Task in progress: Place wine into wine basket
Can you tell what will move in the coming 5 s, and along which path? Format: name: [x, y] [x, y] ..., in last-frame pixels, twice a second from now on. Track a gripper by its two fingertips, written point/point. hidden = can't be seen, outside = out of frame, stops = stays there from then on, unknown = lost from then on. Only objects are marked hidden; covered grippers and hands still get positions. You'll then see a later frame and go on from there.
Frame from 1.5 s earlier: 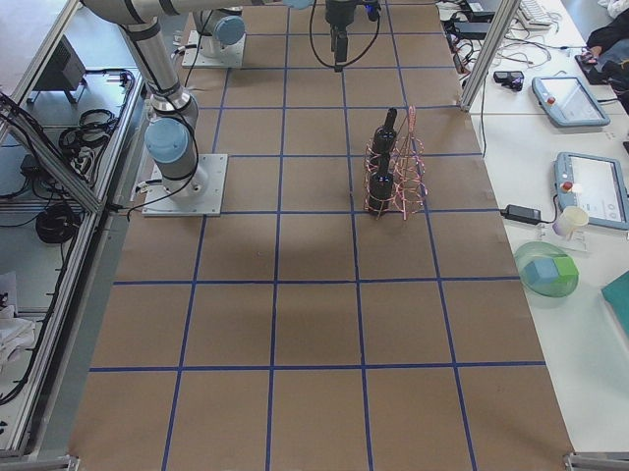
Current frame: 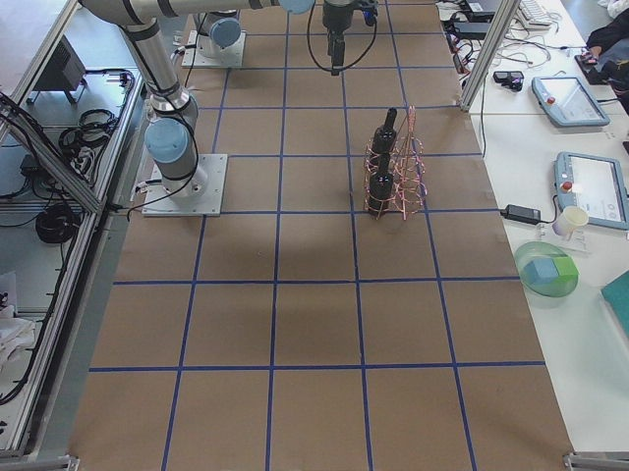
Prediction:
dark wine bottle: hidden hidden hidden [307, 33] [301, 43] [297, 49] stops
robot's left gripper: outside outside outside [303, 10]/[307, 15] [296, 20]/[301, 25] [294, 24]/[298, 28] stops

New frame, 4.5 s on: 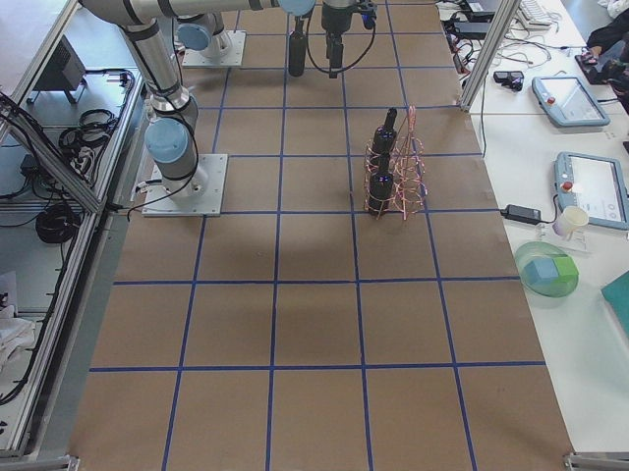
robot's left gripper: [295, 21]/[298, 26] [294, 23]/[296, 28] [293, 24]/[296, 28] [291, 23]/[295, 29] [295, 18]/[300, 25] outside/[320, 1] outside outside stops
robot's right gripper: [330, 59]/[333, 78] [331, 58]/[334, 77] [334, 59]/[337, 77] [334, 58]/[337, 77] [335, 60]/[337, 78] [334, 61]/[337, 79] [336, 61]/[339, 78] [329, 43]/[335, 58] [313, 13]/[317, 28] [295, 1]/[298, 15] [289, 4]/[291, 18]

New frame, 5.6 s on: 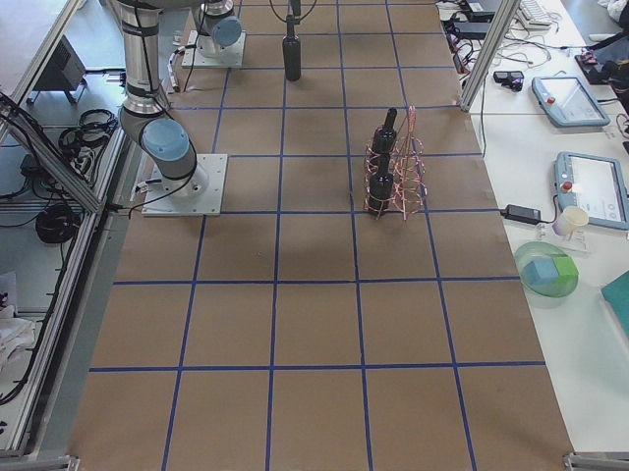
robot's right gripper: [295, 11]/[297, 24] [297, 15]/[299, 27] [298, 18]/[301, 31] [298, 22]/[300, 33] [297, 27]/[299, 36] [296, 29]/[297, 35] [296, 32]/[296, 32] [297, 29]/[298, 33] [295, 26]/[296, 36] stops

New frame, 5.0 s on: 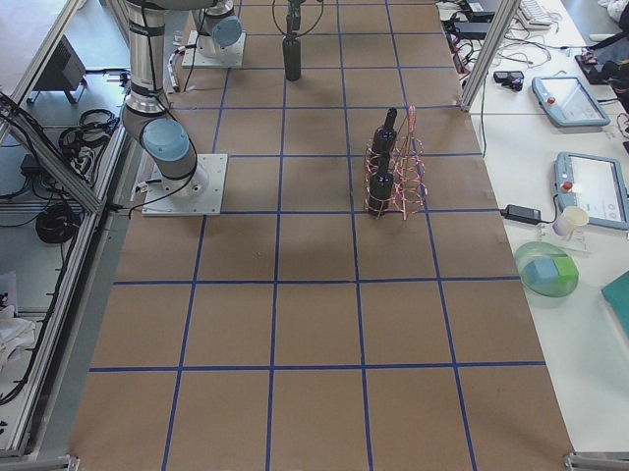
dark wine bottle: [292, 52] [290, 52] [289, 52] [290, 52] [291, 52] [292, 52] [292, 52] [292, 52] [295, 51] [306, 53] [317, 60]
robot's right gripper: [292, 27]/[293, 37] [292, 29]/[293, 37] [292, 32]/[292, 34] [294, 32]/[294, 32] [296, 29]/[296, 34] [293, 24]/[294, 35] [289, 24]/[290, 35] [289, 28]/[289, 33] [291, 28]/[291, 33] [303, 27]/[304, 32] [319, 34]/[320, 40]

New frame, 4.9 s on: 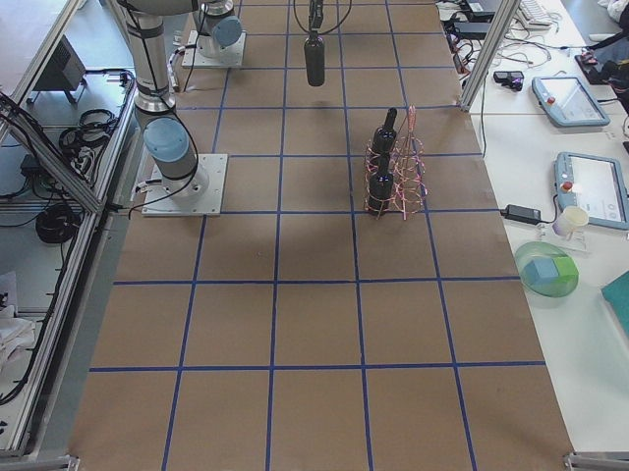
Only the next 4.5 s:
dark wine bottle: [314, 55] [325, 76] [336, 96] [348, 114] [359, 128] [371, 134] [381, 140] [382, 142] [382, 146] [381, 150]
robot's right gripper: [314, 31]/[315, 37] [329, 44]/[331, 50] [331, 65]/[334, 71] [341, 88]/[346, 95] [359, 100]/[365, 107] [370, 107]/[377, 113] [376, 112]/[384, 118] [378, 115]/[385, 121] [378, 120]/[386, 126] [378, 125]/[385, 131]

